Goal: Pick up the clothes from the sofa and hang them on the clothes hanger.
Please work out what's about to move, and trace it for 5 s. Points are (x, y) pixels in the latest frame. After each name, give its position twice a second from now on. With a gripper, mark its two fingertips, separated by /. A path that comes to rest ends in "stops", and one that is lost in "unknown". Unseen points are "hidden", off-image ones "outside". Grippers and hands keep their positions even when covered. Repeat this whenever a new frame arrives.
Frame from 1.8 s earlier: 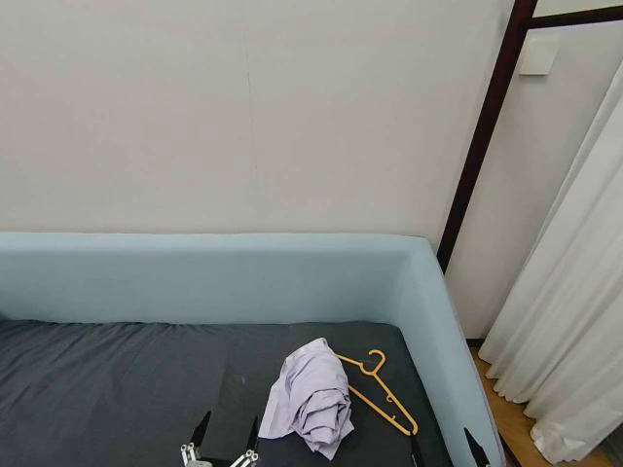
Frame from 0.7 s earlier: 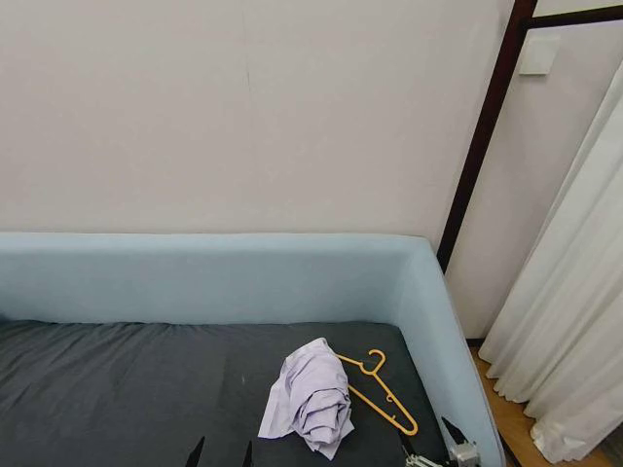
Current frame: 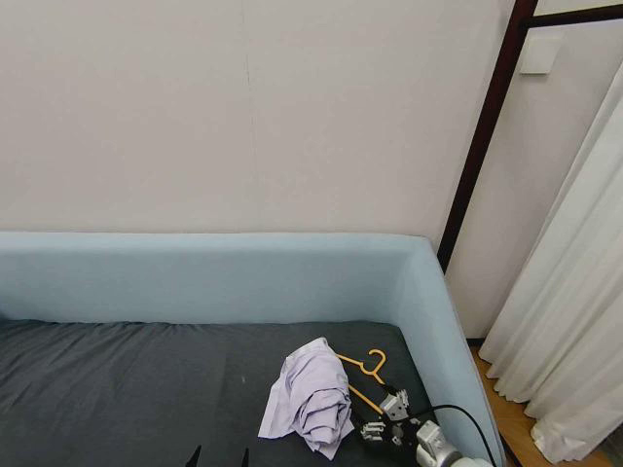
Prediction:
lavender shirt: (310, 398) (310, 398) (310, 398) (312, 398) (330, 377) (358, 331) (360, 372) (337, 401) (338, 402) (339, 404) (346, 404)
robot's left gripper: (200, 450)/(244, 451) (195, 449)/(239, 450) (193, 449)/(238, 449) (193, 451)/(237, 450) (193, 450)/(238, 449) (197, 440)/(242, 442) (196, 439)/(240, 441) (188, 449)/(232, 448) stops
robot's right gripper: (382, 387)/(356, 410) (363, 385)/(340, 408) (352, 390)/(342, 400) (345, 397)/(345, 397) (343, 308)/(343, 308) (385, 247)/(385, 247) (382, 285)/(382, 285) (279, 319)/(279, 319) (283, 369)/(283, 369) (367, 378)/(367, 378) (406, 374)/(392, 383)

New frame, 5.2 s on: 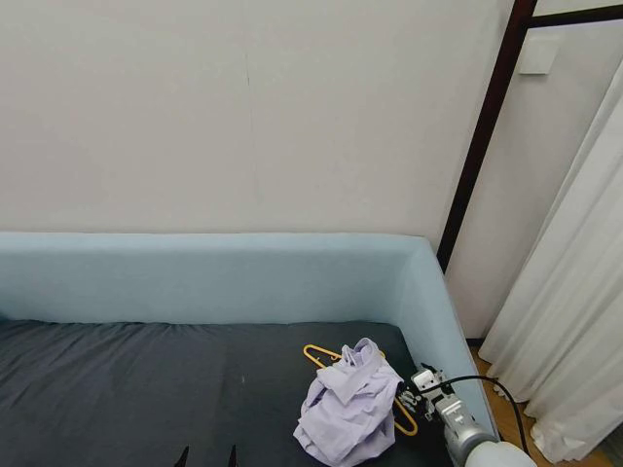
lavender shirt: (349, 405) (349, 407) (349, 410) (349, 410) (349, 410) (349, 410) (349, 410) (349, 409) (357, 396) (356, 376) (332, 363)
robot's left gripper: (188, 450)/(231, 448) (186, 448)/(229, 446) (186, 449)/(228, 447) (182, 453)/(225, 450) (179, 453)/(222, 448) (180, 449)/(223, 444) (175, 440)/(218, 435) (175, 440)/(218, 435) (181, 400)/(221, 400) (187, 381)/(226, 380) (172, 368)/(212, 363)
robot's right gripper: (423, 366)/(400, 379) (429, 422)/(408, 456) (421, 389)/(383, 387) (378, 402)/(347, 385) (376, 412)/(347, 387) (369, 413)/(350, 392) (361, 406)/(356, 401) (358, 407)/(358, 407) (385, 353)/(385, 353) (359, 259)/(359, 259) (292, 195)/(292, 195)

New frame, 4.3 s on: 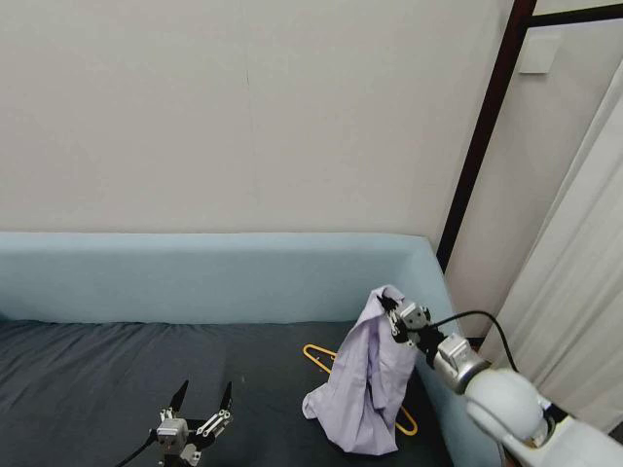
lavender shirt: (366, 381) (342, 369) (318, 356) (298, 344) (298, 341) (303, 341) (306, 344) (306, 344) (306, 344) (306, 339) (308, 325)
robot's left gripper: (188, 383)/(227, 384) (181, 373)/(220, 369) (158, 332)/(198, 329) (173, 287)/(206, 297) (228, 275)/(253, 293) (266, 287)/(287, 307) (272, 285)/(291, 300) (285, 292)/(298, 303) (298, 294)/(305, 300) (292, 292)/(292, 292) (259, 261)/(259, 261)
robot's right gripper: (378, 291)/(378, 291) (322, 203)/(322, 203) (290, 216)/(290, 216) (296, 219)/(296, 219) (301, 222)/(301, 222) (308, 227)/(308, 227) (315, 232)/(314, 232) (311, 231)/(311, 231) (311, 231)/(310, 231) (319, 240)/(319, 240) (350, 240)/(350, 240)

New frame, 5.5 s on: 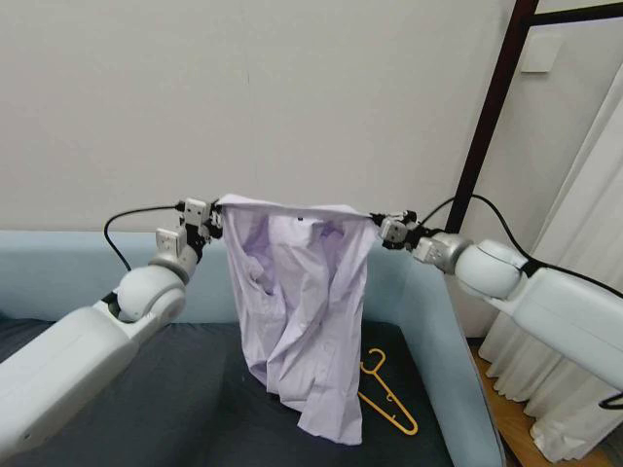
lavender shirt: (303, 306) (284, 261) (274, 250) (266, 287) (273, 344) (282, 389) (283, 402) stops
robot's left gripper: (218, 199)/(218, 199) (219, 163)/(219, 163) (178, 187)/(178, 187) (153, 157)/(154, 157) (163, 228)/(164, 228) (225, 284)/(225, 284) (229, 307)/(229, 307) (248, 304)/(248, 304) (256, 305)/(256, 305) (257, 310)/(257, 310) (246, 311)/(246, 311)
robot's right gripper: (372, 213)/(372, 213) (359, 141)/(359, 141) (347, 156)/(347, 157) (368, 137)/(368, 137) (355, 199)/(355, 199) (343, 282)/(343, 282) (337, 313)/(337, 313) (341, 289)/(341, 289) (346, 293)/(338, 304) (402, 334)/(383, 354) (405, 356)/(388, 379)

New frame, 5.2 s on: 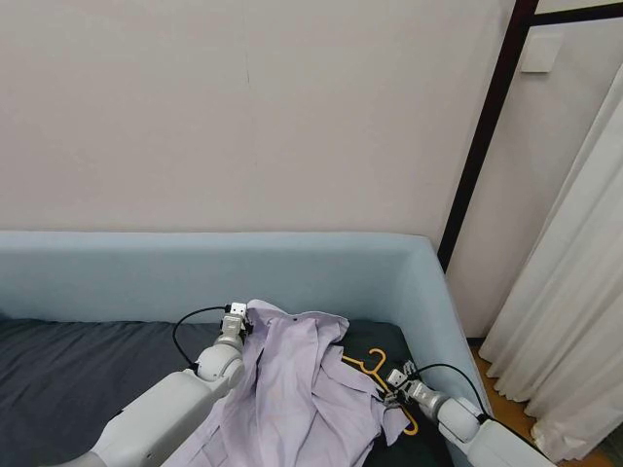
orange clothes hanger: (363, 383) (363, 383) (363, 383) (363, 383) (364, 384) (368, 380) (379, 351) (380, 322) (351, 345) (309, 336) (324, 320)
robot's left gripper: (243, 311)/(243, 311) (241, 313)/(241, 313) (242, 313)/(242, 314) (240, 313)/(240, 313) (241, 313)/(241, 313) (242, 314)/(242, 314) (235, 314)/(235, 314) (228, 311)/(228, 311) (233, 308)/(233, 308) (231, 312)/(231, 312) (252, 309)/(252, 309)
robot's right gripper: (395, 362)/(379, 386) (399, 360)/(380, 380) (401, 355)/(382, 375) (398, 366)/(380, 386) (391, 377)/(382, 385) (386, 388)/(385, 389) (404, 350)/(403, 351) (409, 320)/(408, 321) (373, 343)/(372, 345) (336, 335)/(335, 336) (352, 319)/(351, 320)

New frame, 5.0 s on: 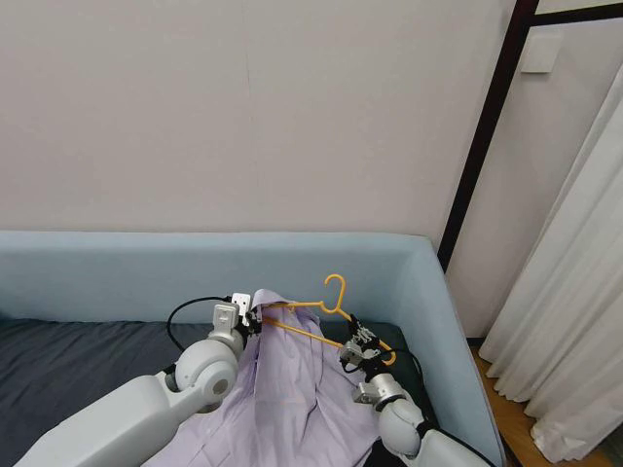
lavender shirt: (286, 399) (286, 391) (286, 391) (282, 388) (276, 381) (279, 379) (279, 377) (280, 377) (280, 379) stops
orange clothes hanger: (325, 320) (305, 319) (310, 306) (301, 301) (290, 287) (299, 283) (302, 279) (308, 280) (308, 283) (305, 286) (303, 291)
robot's left gripper: (249, 309)/(249, 309) (275, 284)/(275, 284) (286, 305)/(287, 306) (286, 326)/(286, 326) (246, 327)/(265, 333) (231, 242)/(265, 260) (252, 228)/(266, 253) (277, 245)/(285, 269) (286, 272)/(289, 288) (291, 284)/(292, 286) (284, 286)/(284, 288)
robot's right gripper: (352, 320)/(351, 322) (331, 314)/(331, 315) (336, 300)/(335, 302) (323, 297)/(323, 298) (319, 279)/(318, 280) (328, 276)/(327, 277) (332, 272)/(331, 273) (339, 274)/(338, 275) (337, 275)/(336, 277) (335, 276)/(334, 277) (332, 284)/(330, 286)

